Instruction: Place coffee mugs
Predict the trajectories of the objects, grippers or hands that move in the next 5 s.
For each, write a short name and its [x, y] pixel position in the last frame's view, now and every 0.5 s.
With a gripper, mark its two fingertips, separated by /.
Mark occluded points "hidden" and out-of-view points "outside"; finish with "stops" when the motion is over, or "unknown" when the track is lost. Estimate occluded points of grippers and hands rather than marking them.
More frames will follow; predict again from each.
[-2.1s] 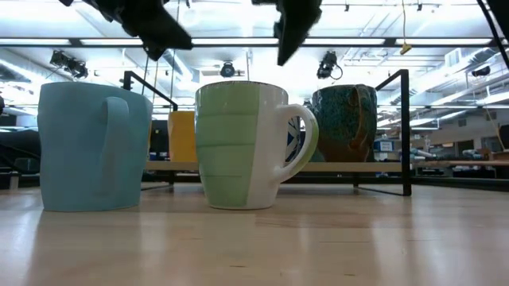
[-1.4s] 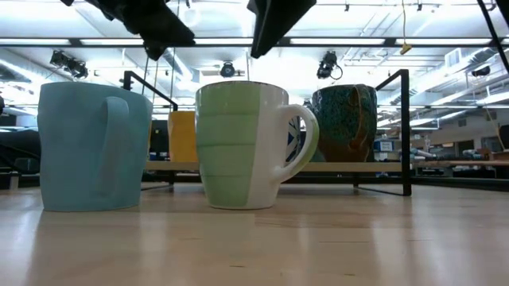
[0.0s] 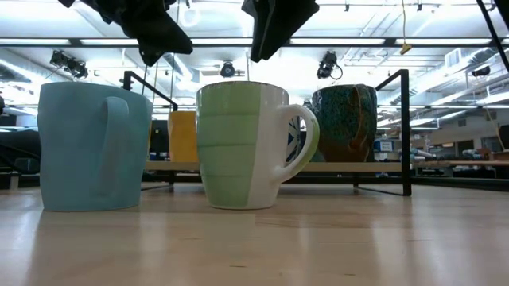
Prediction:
robot's left gripper: [192, 50]/[191, 45] [193, 49]/[192, 44] [192, 50]/[192, 45] [186, 47]/[185, 41] [159, 45]/[157, 37] [140, 49]/[137, 43] [77, 55]/[62, 32] outside outside outside outside
robot's right gripper: [266, 58]/[257, 61] [266, 58]/[257, 61] [283, 56]/[271, 59] [252, 14]/[239, 21] [293, 42]/[285, 44] [314, 39]/[309, 42] [316, 52]/[309, 55] [309, 49]/[302, 51] [289, 40]/[282, 43] [279, 37]/[272, 40] [280, 33]/[273, 38]

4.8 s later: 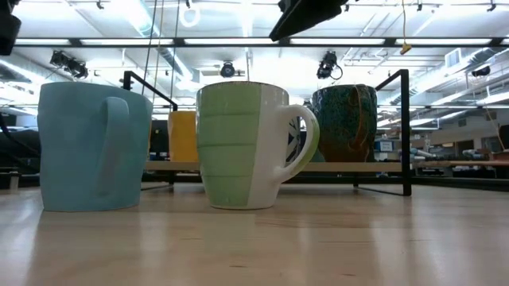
purple and white mug: hidden hidden hidden [45, 30] [135, 41] [173, 84] [174, 113] [174, 125] stops
robot's left gripper: outside outside outside [72, 28]/[72, 28] [155, 44]/[154, 43] [191, 80]/[191, 79] [182, 111]/[182, 111] [184, 117]/[184, 117] [186, 117]/[183, 117] [183, 116]/[180, 116] [194, 76]/[191, 73]
robot's right gripper: [280, 33]/[273, 38] [281, 34]/[274, 39] [279, 32]/[273, 38] [277, 33]/[273, 40] [300, 36]/[296, 42] outside outside outside outside stops

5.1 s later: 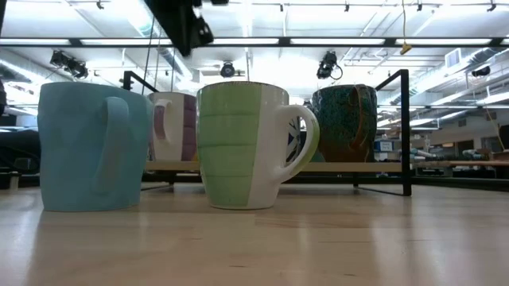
light blue mug: [95, 146] [95, 146] [95, 146] [95, 146] [92, 146] [83, 123] [112, 73] [207, 33] [224, 77] hidden hidden
robot's left gripper: [188, 60]/[183, 54] [152, 49]/[147, 40] [124, 91]/[118, 81] [103, 115]/[98, 103] [88, 140]/[85, 131] [99, 137]/[99, 136] [136, 49]/[135, 48] [212, 31]/[211, 30] [233, 77]/[233, 77] [237, 103]/[236, 103] [238, 114]/[238, 113]
robot's right gripper: outside outside outside outside outside outside outside/[306, 5] [316, 1]/[312, 12] outside stops

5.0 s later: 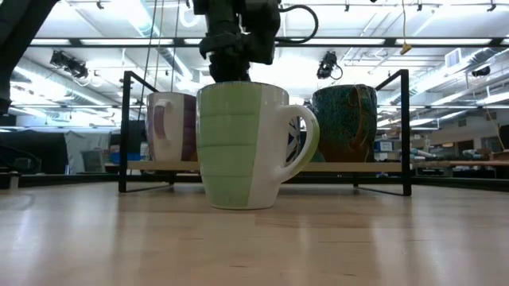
robot's left gripper: [238, 114]/[238, 113] [236, 116]/[235, 115] [236, 115]/[235, 114] [233, 116]/[232, 116] [231, 114]/[230, 114] [235, 101]/[234, 101] [232, 87]/[229, 83] [234, 110]/[230, 106] [235, 113]/[232, 109] [234, 121]/[231, 119] [232, 121]/[230, 119]

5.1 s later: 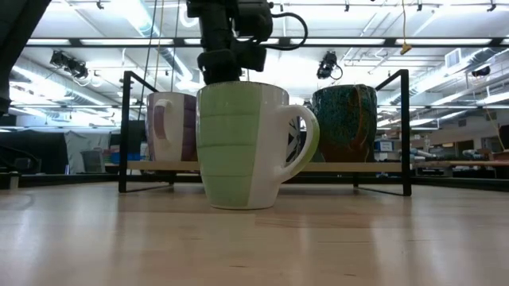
light green and white mug: [249, 145] [249, 145] [249, 145] [249, 145] [249, 145] [249, 145] [249, 145] [248, 145] [226, 138] [257, 62] [273, 66]
robot's left gripper: [232, 121]/[229, 119] [231, 121]/[229, 120] [231, 121]/[229, 120] [231, 120]/[229, 118] [239, 85]/[236, 79] [230, 63]/[228, 43] [213, 95]/[221, 79] [212, 124]/[222, 108] [214, 137]/[218, 132] [244, 80]/[244, 79] [276, 63]/[276, 62]
robot's right gripper: outside outside outside outside outside [357, 9]/[353, 15] [354, 15]/[349, 21] [351, 0]/[346, 9] outside/[347, 5] outside/[348, 4] outside

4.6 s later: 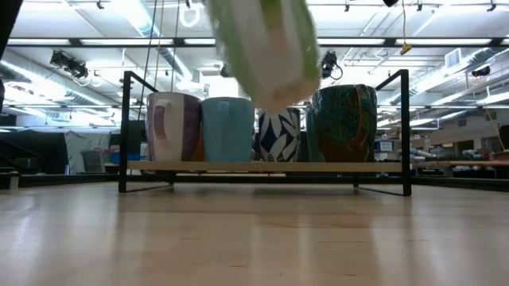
light green and white mug: [266, 44] [275, 71] [284, 97] [286, 119] [285, 122] [289, 124] [289, 124] [289, 124] [290, 125] [294, 126] [294, 127]
dark teal and brown speckled mug: [344, 124] [344, 124] [344, 124] [344, 124] [344, 124] [348, 124] [348, 124] [348, 124] [349, 124] [353, 124] [355, 124]
robot's left gripper: [258, 61]/[258, 60] [281, 67]/[281, 66] [284, 98]/[284, 97] [289, 112]/[289, 112] [286, 116]/[286, 116] [289, 116]/[289, 117] [287, 118]/[287, 118] [293, 115]/[293, 116] [294, 109]/[294, 111] [301, 104]/[301, 106] [304, 71]/[304, 70]
robot's right gripper: outside/[349, 1] outside outside outside/[345, 2] stops

